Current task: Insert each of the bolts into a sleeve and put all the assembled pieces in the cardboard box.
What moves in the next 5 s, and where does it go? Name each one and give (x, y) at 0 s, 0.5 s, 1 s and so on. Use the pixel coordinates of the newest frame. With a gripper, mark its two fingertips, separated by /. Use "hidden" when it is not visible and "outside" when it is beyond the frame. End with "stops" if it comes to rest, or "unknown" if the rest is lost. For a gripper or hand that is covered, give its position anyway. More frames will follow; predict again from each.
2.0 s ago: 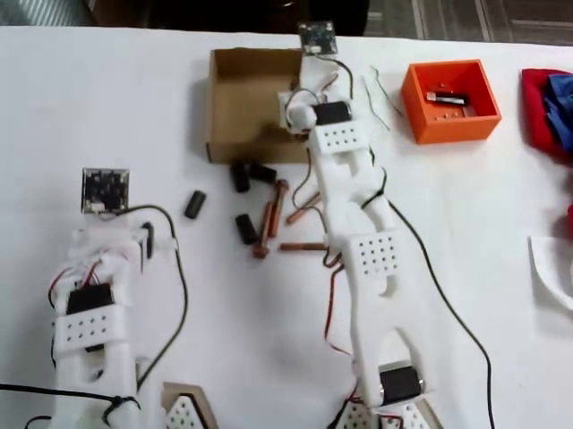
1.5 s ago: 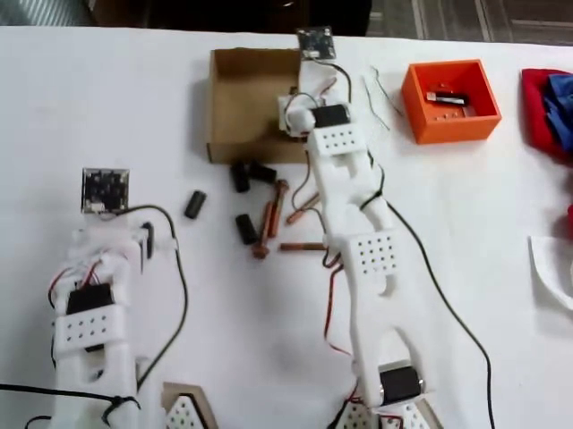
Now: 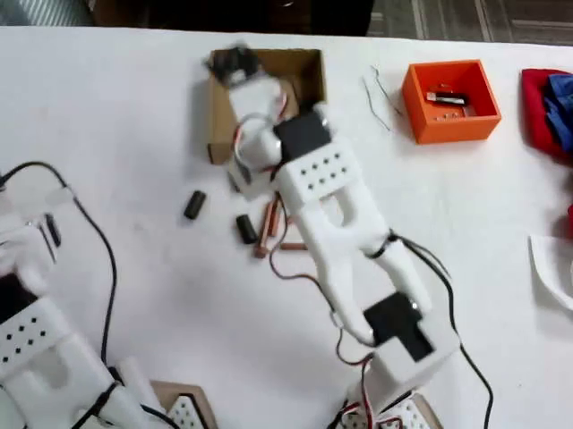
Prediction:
black sleeve: (246, 229) (246, 229) (246, 229) (246, 229) hidden hidden (455, 111) (472, 100) (472, 100) (471, 100) (438, 100)
copper bolt: (264, 231) hidden hidden hidden hidden (264, 231) (264, 231) (264, 231) (253, 229) (233, 214) (183, 207)
left gripper: (29, 256)/(58, 245) (30, 260)/(60, 249) (31, 264)/(61, 252) (32, 266)/(62, 255) (50, 257)/(82, 249) (98, 223)/(132, 223) (235, 204)/(256, 213) (257, 231)/(281, 240) (243, 231)/(259, 239) (221, 216)/(229, 224) (162, 207)/(166, 218)
right gripper: (240, 191)/(267, 181) (238, 209)/(262, 198) (235, 226)/(256, 215) (237, 235)/(253, 225) (252, 192)/(270, 184) (351, 136)/(371, 131) (445, 112)/(466, 114) (460, 98)/(483, 101) (461, 98)/(484, 101) (459, 98)/(482, 101) (427, 100)/(450, 100)

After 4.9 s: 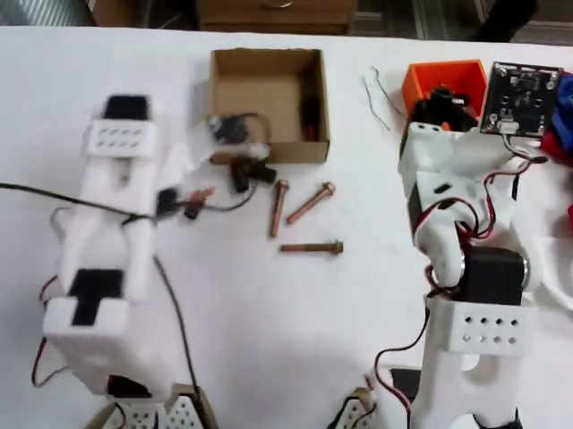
black sleeve: (441, 99) (428, 102) stops
copper bolt: (191, 201) (154, 231) (156, 221) (158, 211) (158, 211) (158, 211) (158, 211) (158, 211) (158, 211) (158, 211) (153, 222)
left gripper: (167, 202)/(172, 213) (138, 229)/(142, 240) (139, 212)/(141, 224) (141, 196)/(140, 208) (131, 190)/(151, 187) (127, 196)/(155, 188) (130, 213)/(156, 204) (133, 216)/(151, 204) (136, 217)/(147, 201) (138, 221)/(149, 206) (137, 222)/(146, 213)
right gripper: (430, 99)/(452, 100) (416, 102)/(440, 102) stops

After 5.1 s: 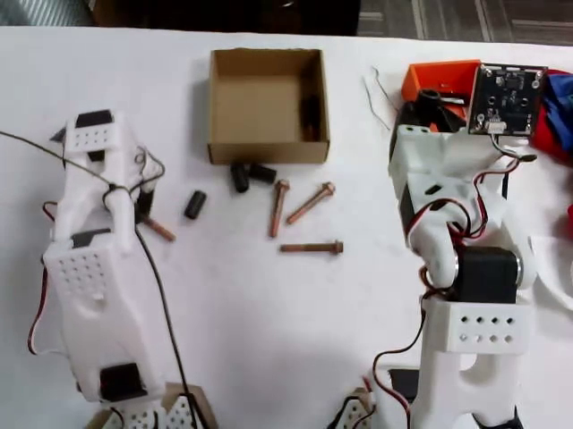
black sleeve: (428, 102) (428, 102) (428, 102) (428, 102) (428, 102) (410, 109) (388, 121) (351, 123) (335, 119) (327, 118) hidden
copper bolt: (151, 224) (134, 231) (136, 236) (138, 241) (139, 235) (125, 181) (122, 121) (166, 68) (238, 49) (288, 42) (308, 61)
left gripper: (137, 223)/(146, 214) (128, 221)/(139, 218) (130, 225)/(142, 224) (133, 230)/(145, 229) (133, 223)/(145, 223) (118, 166)/(133, 164) (112, 109)/(131, 109) (143, 55)/(166, 52) (219, 36)/(243, 36) (274, 29)/(299, 34) (296, 48)/(321, 55)
right gripper: (416, 102)/(440, 102) (416, 102)/(440, 102) (416, 102)/(440, 102) (416, 102)/(440, 102) (416, 102)/(440, 102) (398, 110)/(421, 110) (376, 123)/(398, 121) (339, 124)/(362, 120) (323, 119)/(347, 114) (314, 118)/(338, 112) (312, 118)/(336, 113)

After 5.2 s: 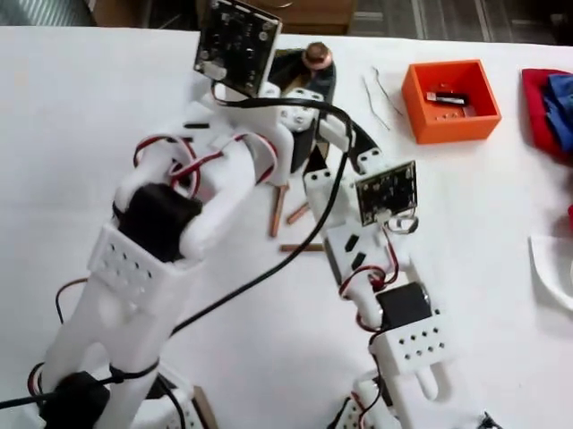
copper bolt: (314, 71) (317, 85) (319, 98) (320, 105) (321, 108) (321, 118) (347, 121) (328, 78) (305, 78) (294, 105) (292, 110)
left gripper: (304, 57)/(329, 66) (308, 75)/(331, 84) (309, 90)/(331, 99) (310, 98)/(331, 107) (305, 96)/(329, 106) (284, 83)/(313, 101) (129, 129)/(164, 134) (103, 208)/(135, 206) (114, 248)/(146, 242) (116, 252)/(148, 247) (116, 252)/(148, 247)
right gripper: (312, 118)/(336, 113) (312, 118)/(336, 113) (313, 119)/(336, 113) (313, 119)/(337, 112) (313, 118)/(336, 112) (311, 118)/(334, 112) (336, 124)/(359, 121) (320, 85)/(340, 83) (297, 80)/(316, 77) (285, 103)/(303, 100) (284, 108)/(301, 105)

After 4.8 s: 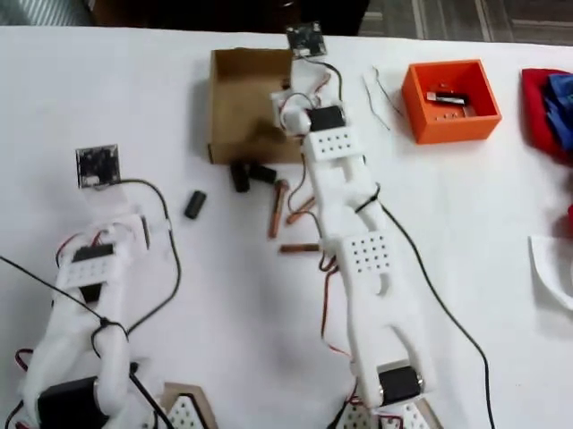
left gripper: (116, 252)/(148, 247) (116, 252)/(148, 247) (116, 252)/(148, 247) (116, 252)/(148, 247) (116, 252)/(148, 247) (116, 252)/(148, 247) (57, 236)/(89, 225) outside outside outside outside
right gripper: (284, 107)/(301, 104) (285, 110)/(302, 106) (286, 111)/(303, 107) (286, 112)/(304, 108) (291, 110)/(312, 106) (324, 93)/(348, 92) (297, 104)/(322, 99) (193, 166)/(218, 164) (187, 192)/(212, 191) (186, 203)/(210, 202) (189, 209)/(212, 206)

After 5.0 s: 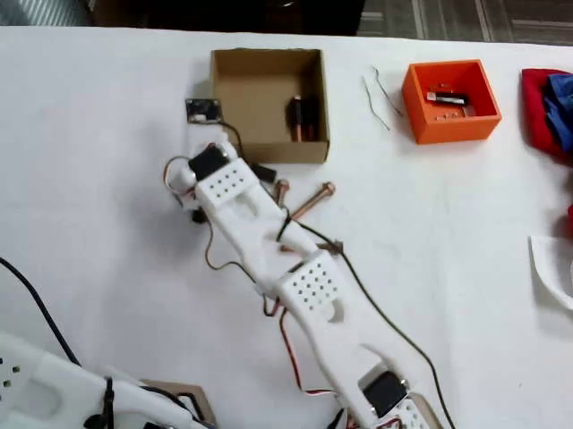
black sleeve: (203, 211) (211, 218) (211, 218) (212, 220) (215, 209) hidden hidden hidden hidden hidden hidden
left gripper: outside outside outside outside outside (59, 229)/(92, 219) (149, 203)/(180, 201) (238, 197)/(260, 206) (285, 216)/(295, 233) (319, 235)/(322, 259) (324, 248)/(326, 274)
right gripper: (189, 209)/(212, 206) (189, 207)/(213, 202) (192, 214)/(216, 207) (199, 222)/(218, 214) (205, 212)/(222, 205) (270, 153)/(289, 151) (367, 149)/(387, 151) (426, 190)/(445, 196) (458, 228)/(474, 236) (477, 250)/(492, 260) (477, 250)/(492, 260)

